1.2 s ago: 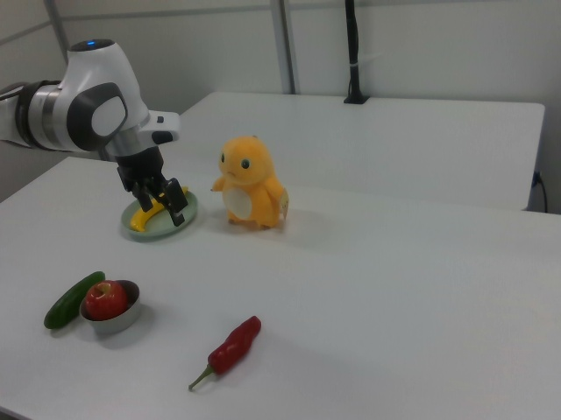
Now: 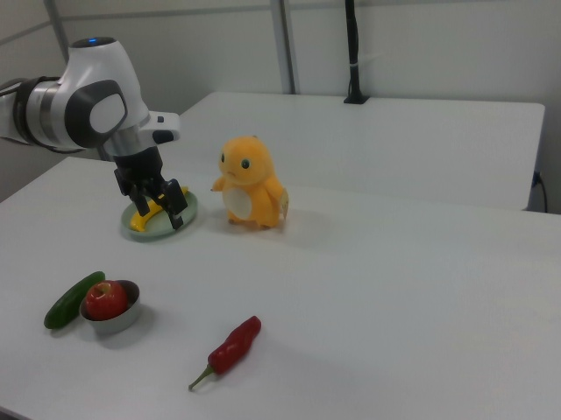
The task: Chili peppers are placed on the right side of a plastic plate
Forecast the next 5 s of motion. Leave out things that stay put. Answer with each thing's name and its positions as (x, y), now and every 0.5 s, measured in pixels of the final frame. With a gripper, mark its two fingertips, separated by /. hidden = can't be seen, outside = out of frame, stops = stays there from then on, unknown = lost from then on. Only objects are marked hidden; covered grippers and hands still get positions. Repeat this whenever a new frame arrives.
red chili pepper: (231, 349) (231, 349) (231, 349) (231, 349) (232, 347) (232, 342) (232, 335) (215, 296) (197, 256) (186, 226) (180, 206)
gripper: (178, 226)/(148, 214) (184, 239)/(155, 225) (226, 286)/(194, 269) (255, 329)/(222, 315) (252, 348)/(219, 334) (242, 363)/(223, 354) (244, 345)/(230, 339) (221, 288)/(206, 285) (196, 254)/(184, 251) (188, 238)/(177, 234) (188, 218)/(176, 214)

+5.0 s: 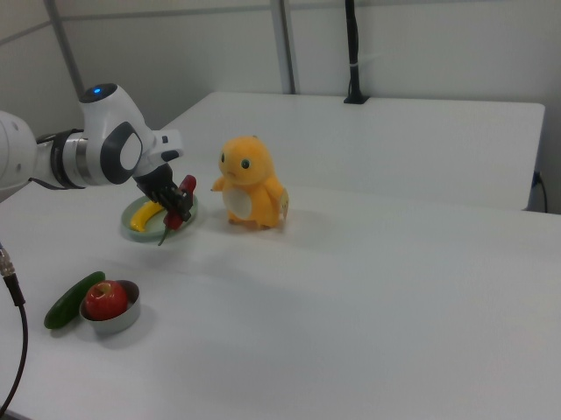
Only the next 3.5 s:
red chili pepper: (180, 205) (188, 205) (194, 214) (201, 223) stops
gripper: (188, 218)/(176, 214) (196, 218)/(185, 214) (201, 221)/(189, 217) (207, 219)/(180, 210) (200, 204)/(173, 196) (177, 197)/(149, 190) (193, 205)/(161, 194) (192, 209)/(160, 195)

